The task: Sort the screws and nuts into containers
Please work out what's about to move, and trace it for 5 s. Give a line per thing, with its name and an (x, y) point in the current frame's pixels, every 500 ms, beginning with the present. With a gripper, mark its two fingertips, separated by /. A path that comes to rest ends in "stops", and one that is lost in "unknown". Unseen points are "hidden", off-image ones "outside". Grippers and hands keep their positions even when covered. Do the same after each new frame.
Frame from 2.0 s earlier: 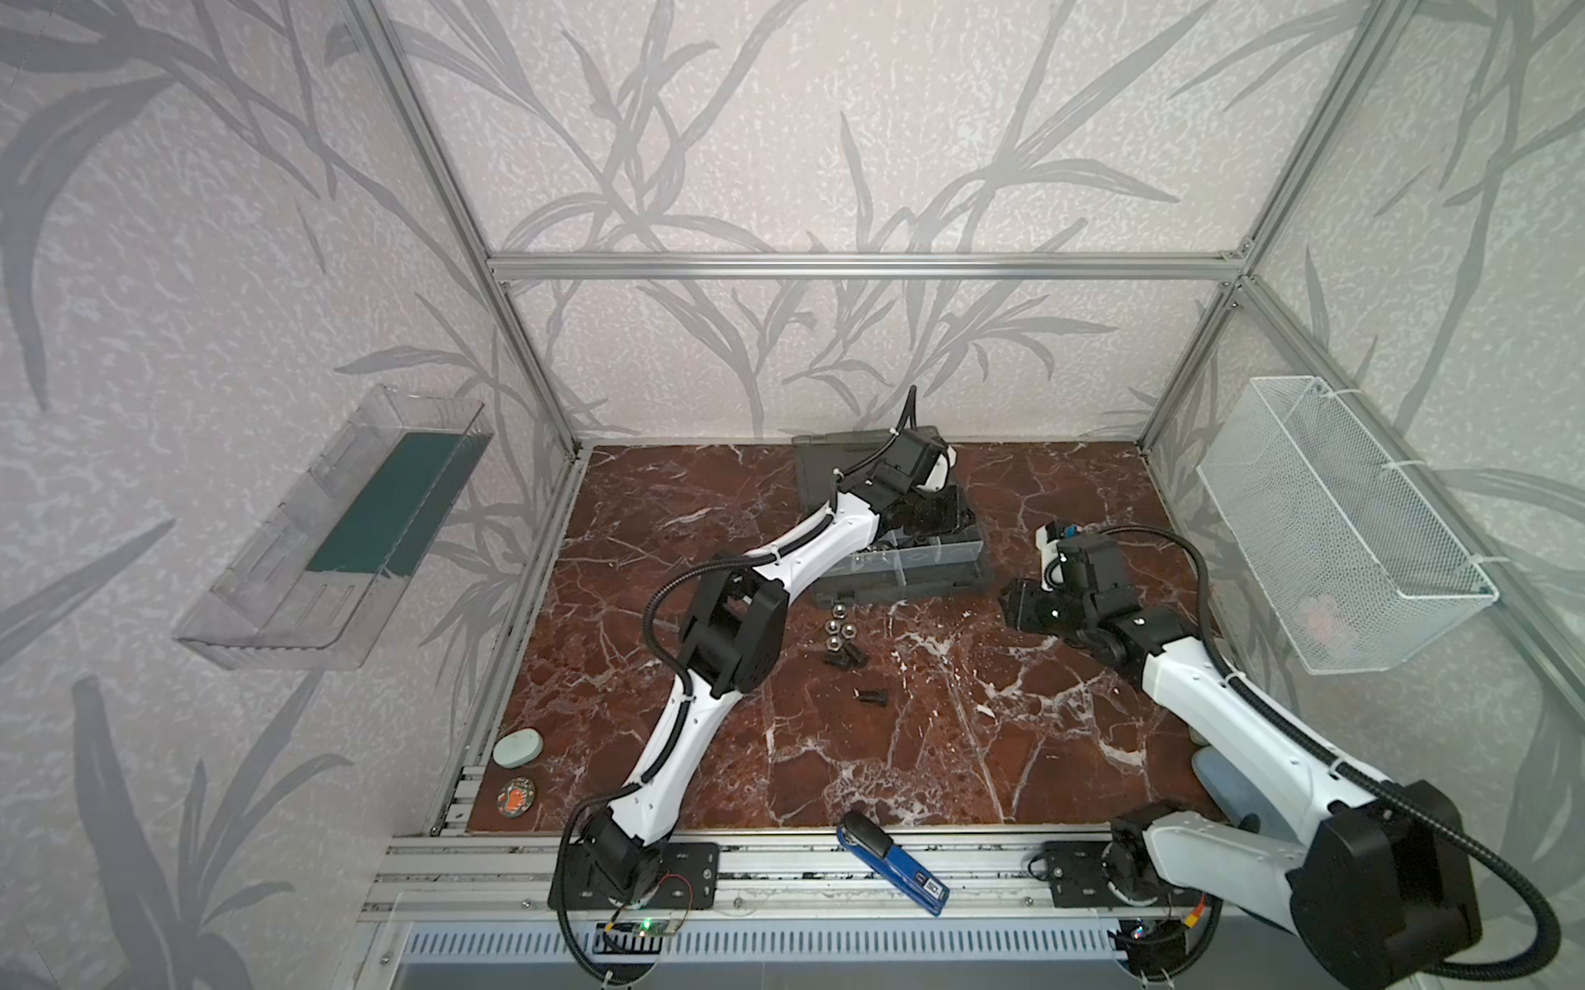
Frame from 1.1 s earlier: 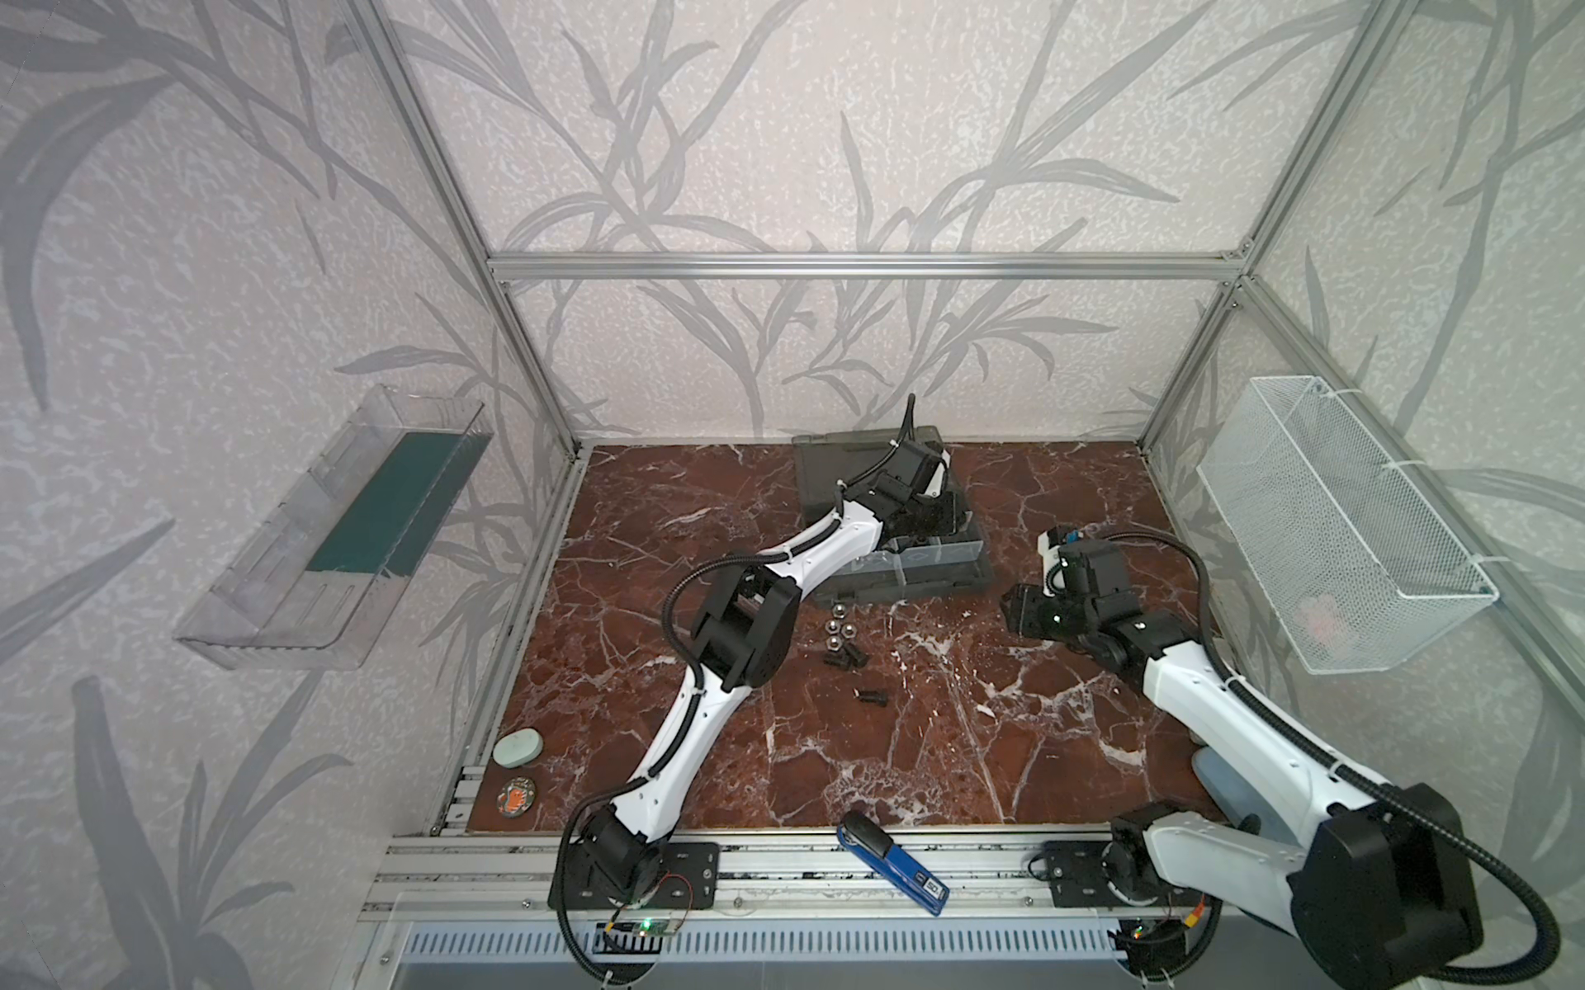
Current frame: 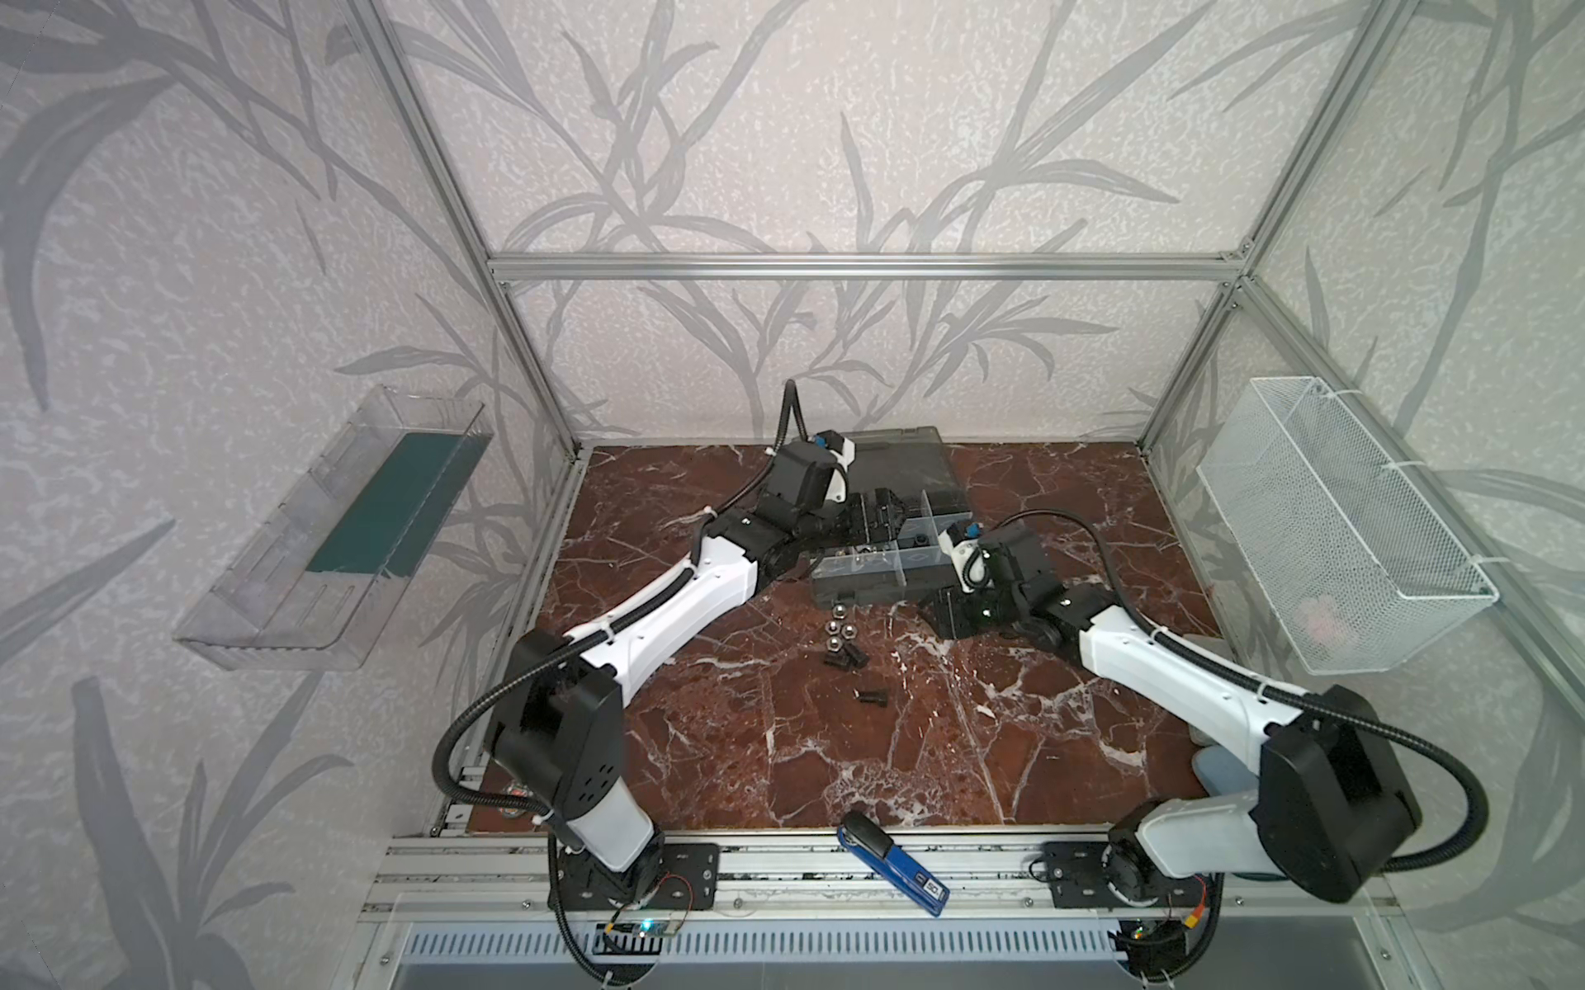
robot's left gripper: (857, 518)/(910, 511) (758, 599)/(810, 579) (741, 608)/(792, 584) stops
robot's right gripper: (918, 609)/(946, 603) (859, 628)/(887, 618) (843, 637)/(871, 623) (843, 637)/(869, 624) (846, 633)/(861, 624) (849, 634)/(861, 626) (884, 569)/(897, 564) (944, 524)/(957, 522) (951, 525)/(964, 523) (941, 524)/(968, 520) (892, 570)/(921, 564)

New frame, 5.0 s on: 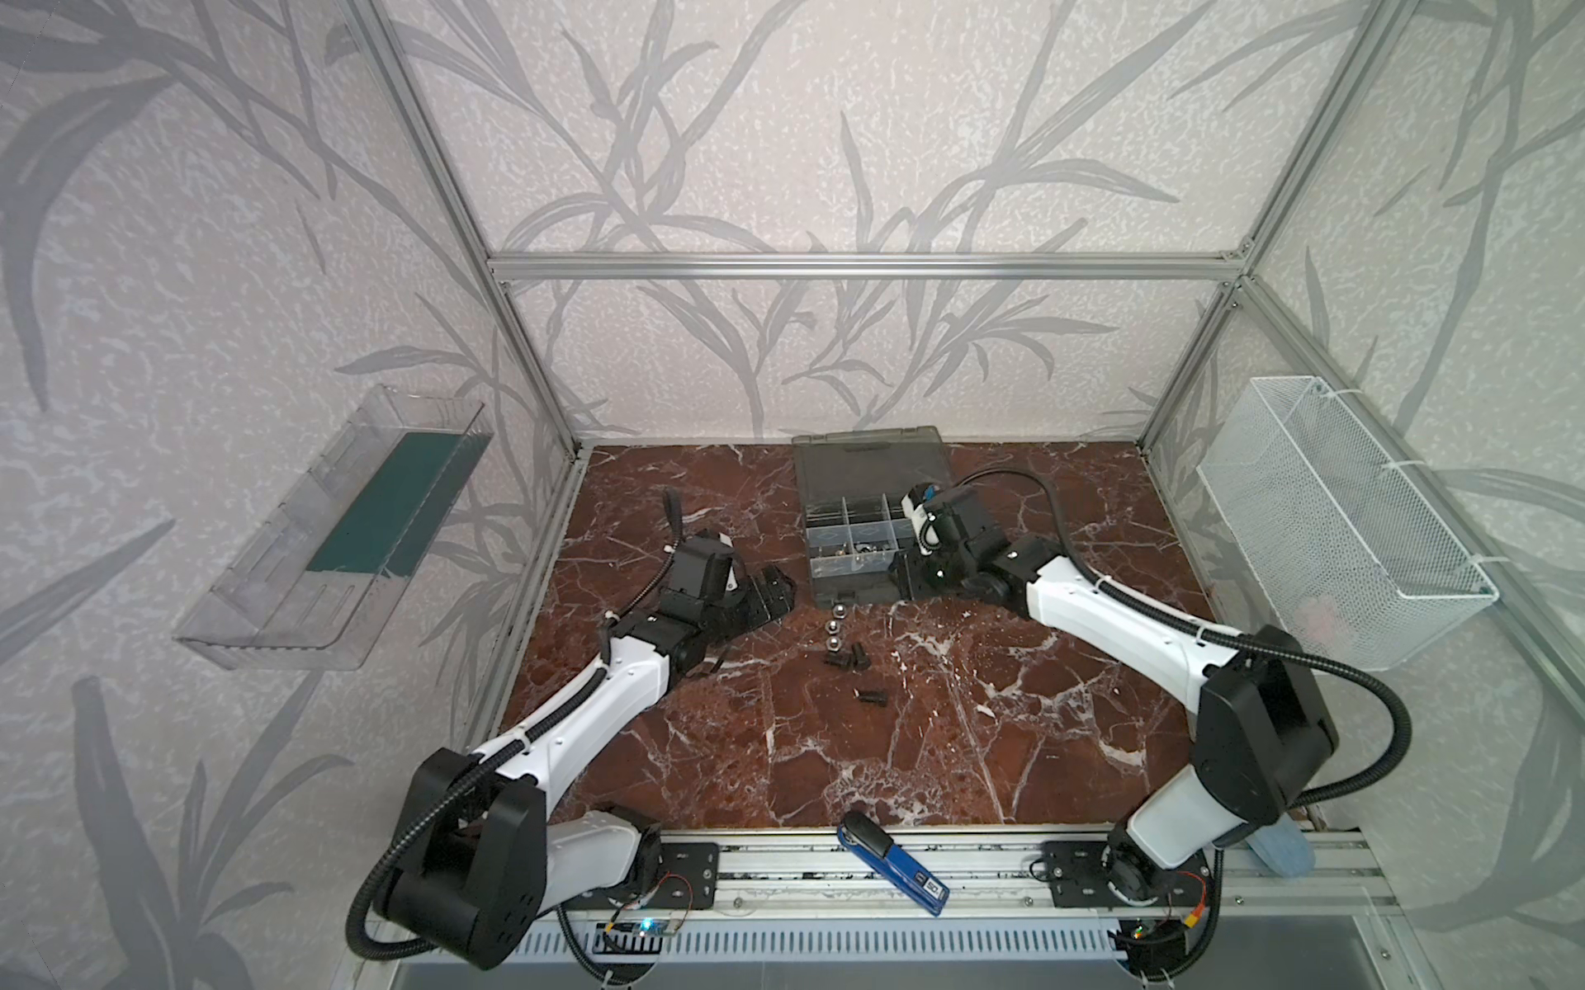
robot's right gripper: (892, 571)/(921, 564) (869, 622)/(901, 617) (826, 632)/(858, 625) (817, 643)/(848, 635) (817, 648)/(846, 639) (825, 648)/(842, 642) (827, 646)/(840, 641) (834, 618)/(847, 612) (933, 537)/(947, 535) (949, 525)/(963, 523) (954, 532)/(967, 531)

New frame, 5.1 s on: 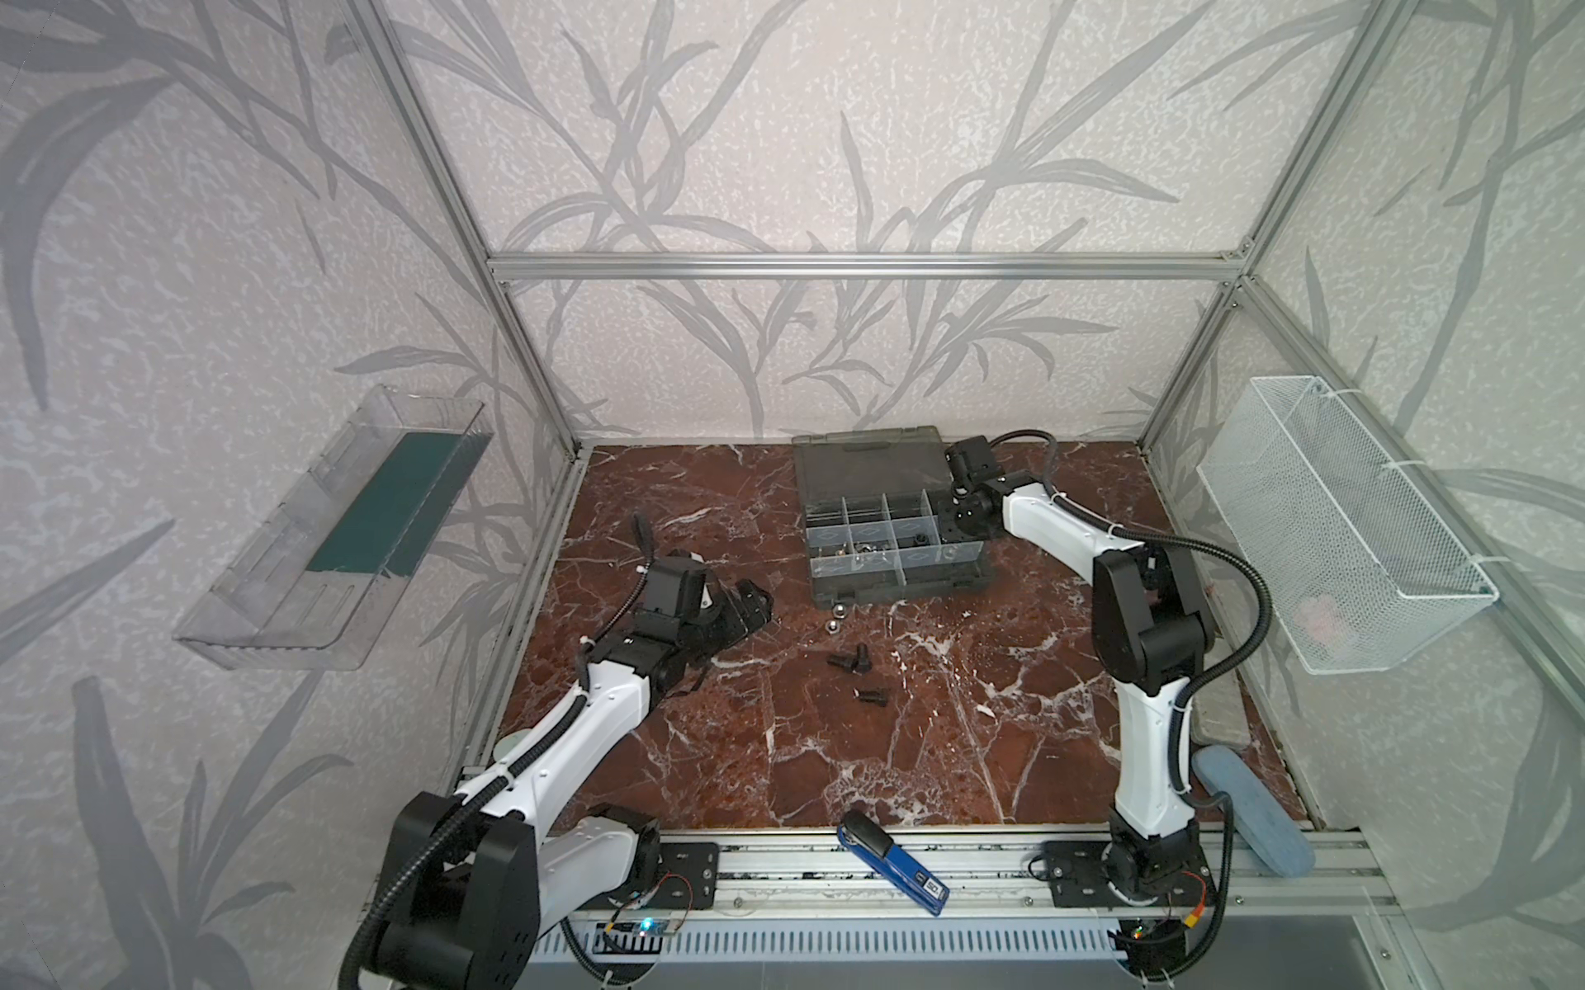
robot's right gripper: (951, 527)/(967, 526) (935, 521)/(965, 520) (854, 614)/(884, 608) (813, 626)/(844, 621) (818, 630)/(850, 628) (815, 627)/(846, 624) (823, 625)/(844, 623) (830, 625)/(843, 623) (862, 583)/(876, 578) (954, 520)/(967, 519) (953, 517)/(966, 516)

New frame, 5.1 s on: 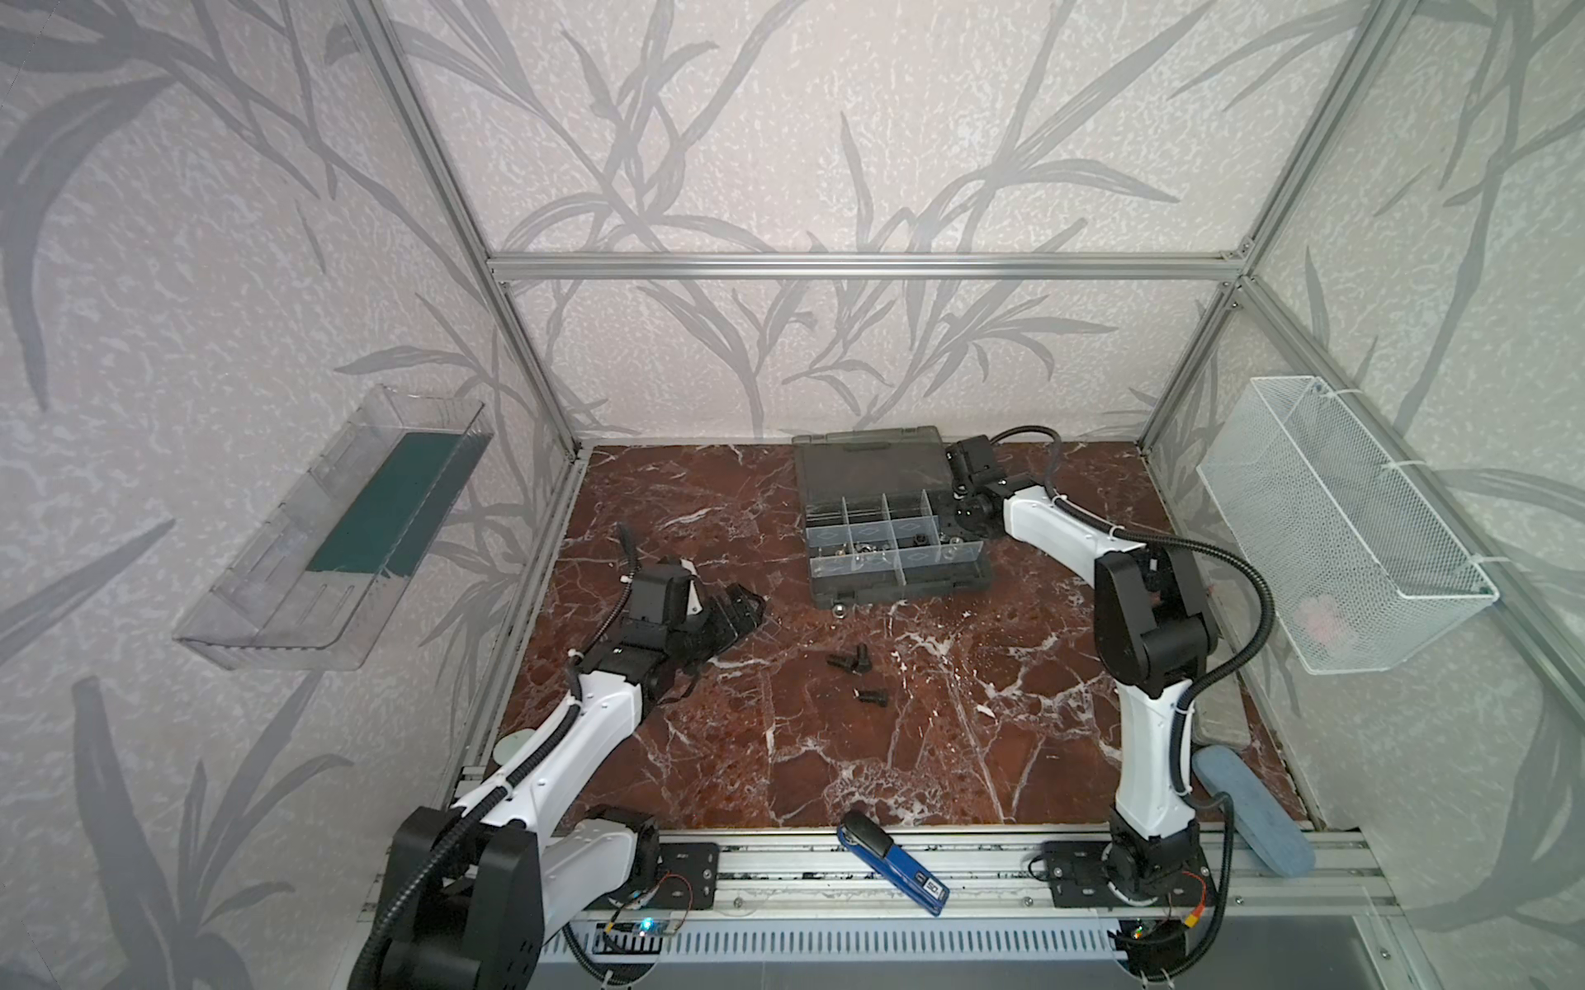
robot's right gripper: (953, 518)/(966, 517) (936, 514)/(965, 511) (885, 564)/(912, 557) (839, 626)/(870, 612) (819, 630)/(858, 618) (815, 621)/(853, 611) (824, 617)/(846, 610) (830, 625)/(842, 620) (866, 557)/(879, 554) (959, 512)/(972, 513) (950, 520)/(963, 521)

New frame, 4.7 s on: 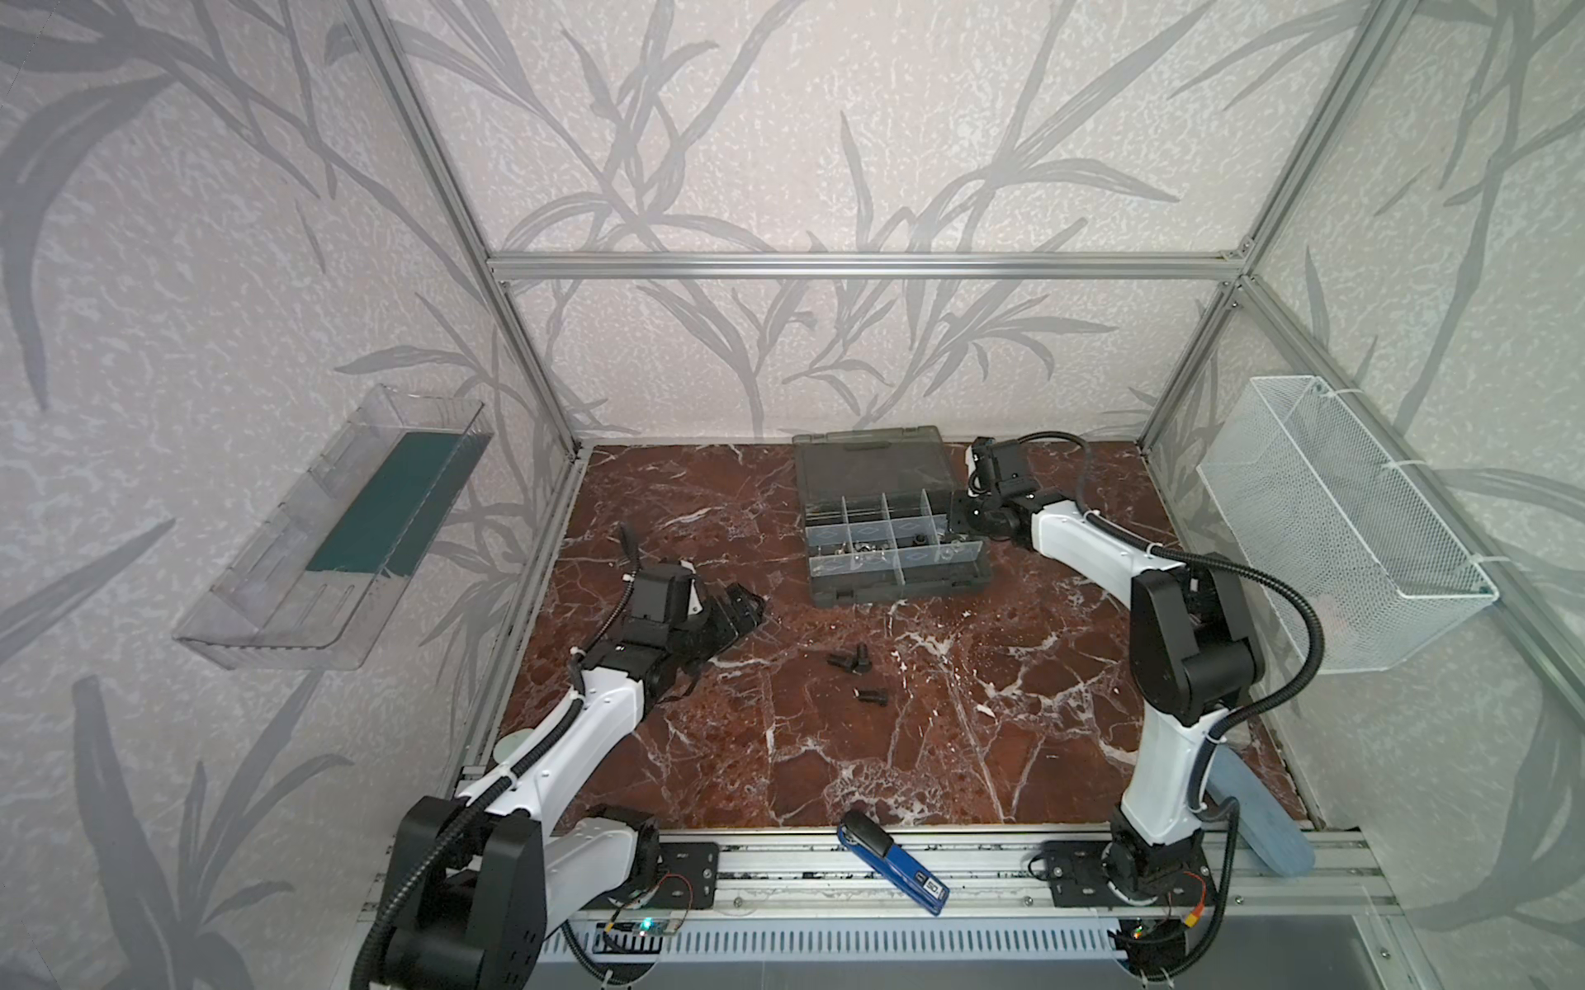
robot's left gripper: (719, 637)/(762, 603) (719, 638)/(762, 603) (722, 636)/(764, 601) (725, 638)/(767, 604) (775, 628)/(828, 613) (787, 669)/(845, 649) (803, 672)/(857, 646) (809, 670)/(855, 649) (817, 672)/(849, 657) (829, 668)/(855, 657) (839, 667)/(857, 659)
robot's right gripper: (953, 512)/(965, 513) (949, 523)/(962, 524) (942, 522)/(967, 523) (936, 523)/(964, 522) (947, 583)/(975, 582) (948, 594)/(975, 594) (945, 608)/(971, 609) (939, 612)/(964, 613) stops

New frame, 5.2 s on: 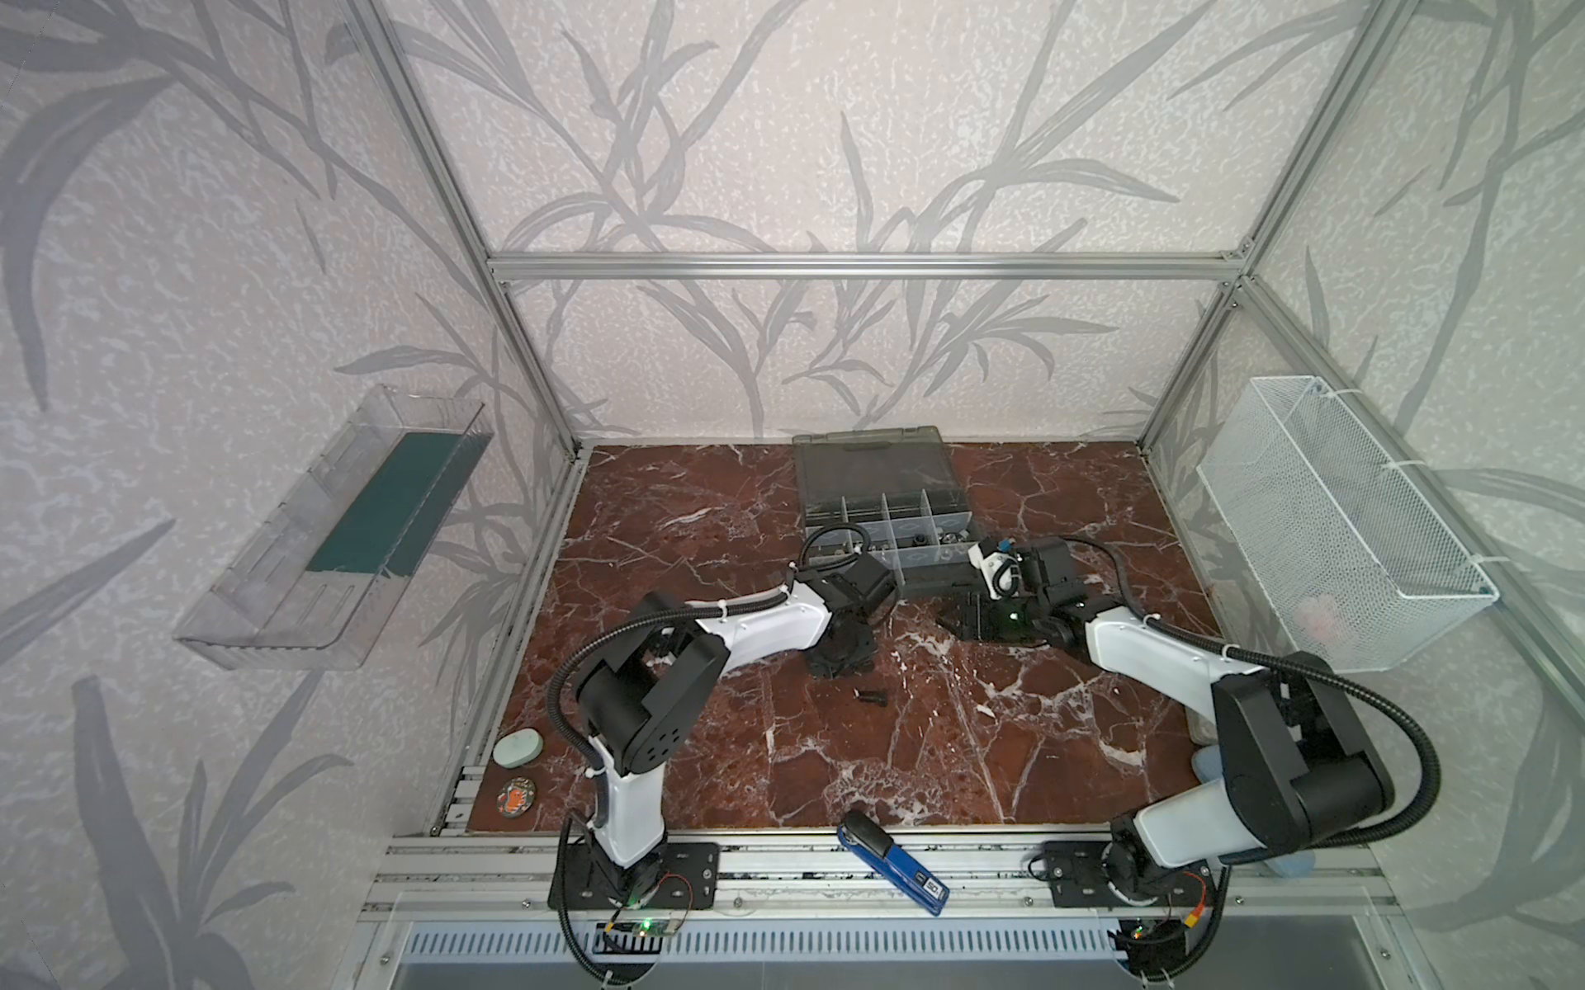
robot's left gripper: (840, 667)/(854, 661) (844, 661)/(846, 660) (825, 576)/(828, 576) (833, 562)/(835, 562) (838, 564)/(840, 563) (825, 558)/(848, 550) (781, 587)/(826, 569) (739, 619)/(792, 597) (735, 631)/(788, 609) stops
robot's right gripper: (937, 618)/(961, 620) (937, 618)/(961, 620) (937, 615)/(960, 618) (937, 610)/(961, 615) (940, 609)/(963, 614) (933, 618)/(957, 621) (876, 649)/(908, 642) (845, 664)/(881, 655) (850, 672)/(881, 665) (850, 668)/(871, 663) (854, 662)/(868, 657)

